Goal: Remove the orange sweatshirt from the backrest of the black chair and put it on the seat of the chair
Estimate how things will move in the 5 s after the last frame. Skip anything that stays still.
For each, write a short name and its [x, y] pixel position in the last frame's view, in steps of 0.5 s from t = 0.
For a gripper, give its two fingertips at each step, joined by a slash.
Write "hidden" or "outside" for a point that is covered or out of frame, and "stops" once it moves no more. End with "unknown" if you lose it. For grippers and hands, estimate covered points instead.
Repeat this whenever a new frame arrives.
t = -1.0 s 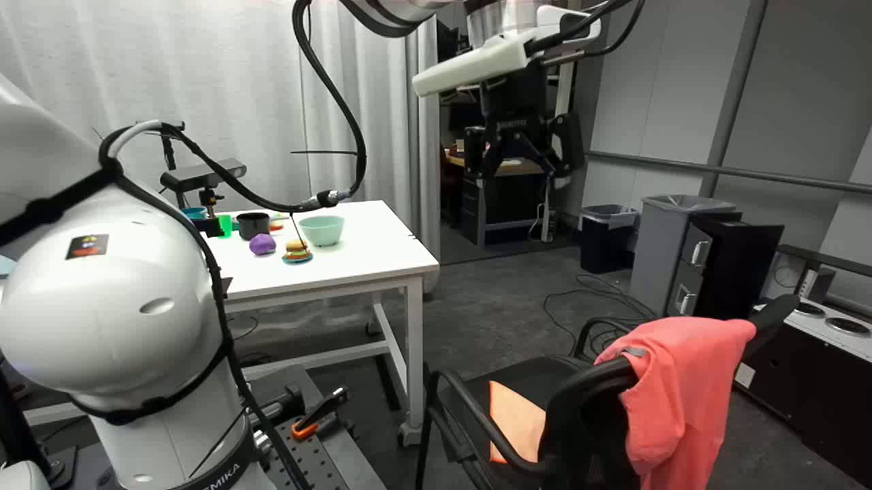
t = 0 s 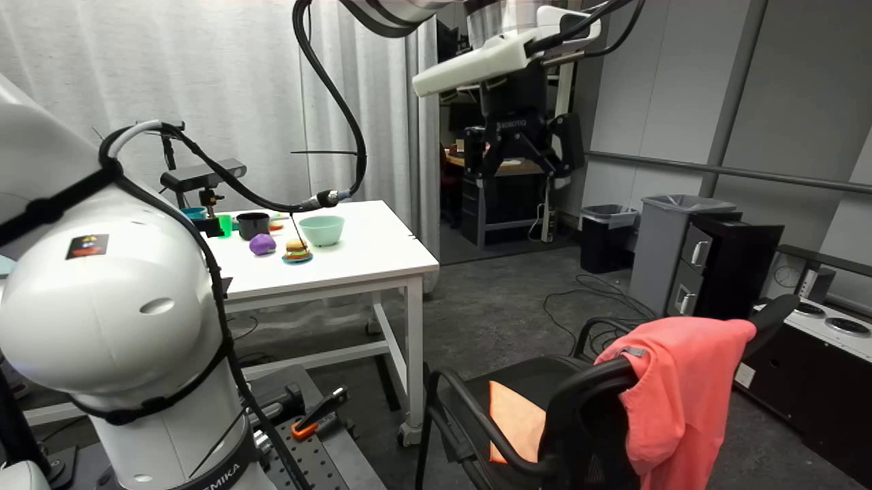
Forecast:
orange sweatshirt: [677, 397] [677, 397] [677, 397] [677, 397] [677, 397] [677, 397] [677, 397] [678, 397] [672, 388] [648, 356] [623, 324]
gripper: [556, 208]/[497, 206] [557, 208]/[497, 207] [596, 241]/[540, 238] [602, 252]/[545, 249] [620, 296]/[559, 297] [637, 315]/[581, 327] [670, 324]/[615, 344] [667, 343]/[641, 353] [651, 340]/[649, 341] [624, 254]/[622, 255] [570, 185]/[569, 186]

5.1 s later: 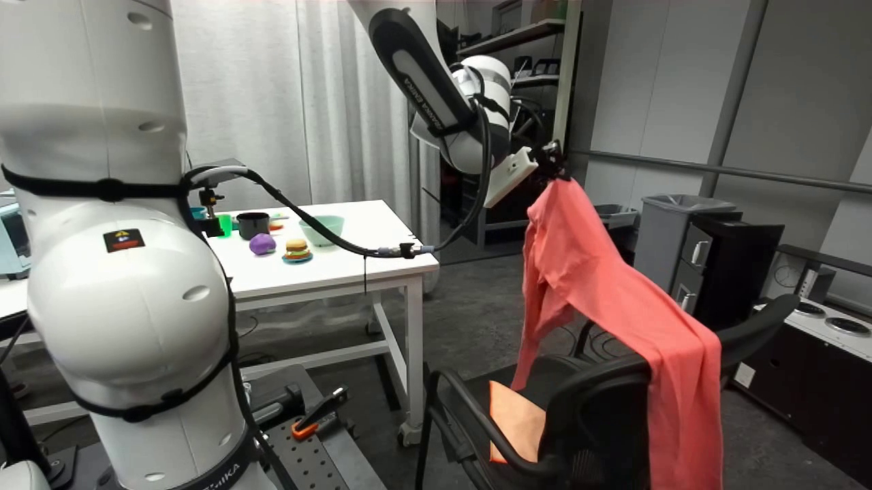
orange sweatshirt: [620, 320] [584, 280] [547, 239] [498, 207] [545, 248] [568, 323] [553, 399] [545, 440] stops
gripper: [566, 178]/[565, 179] [549, 130]/[548, 130] [514, 95]/[513, 96] [516, 90]/[515, 91] [564, 152]/[563, 152] [587, 224]/[586, 224] [603, 291]/[601, 289] [603, 316]/[594, 297] [605, 306]/[595, 277] [604, 291]/[595, 262] [603, 294]/[594, 265]

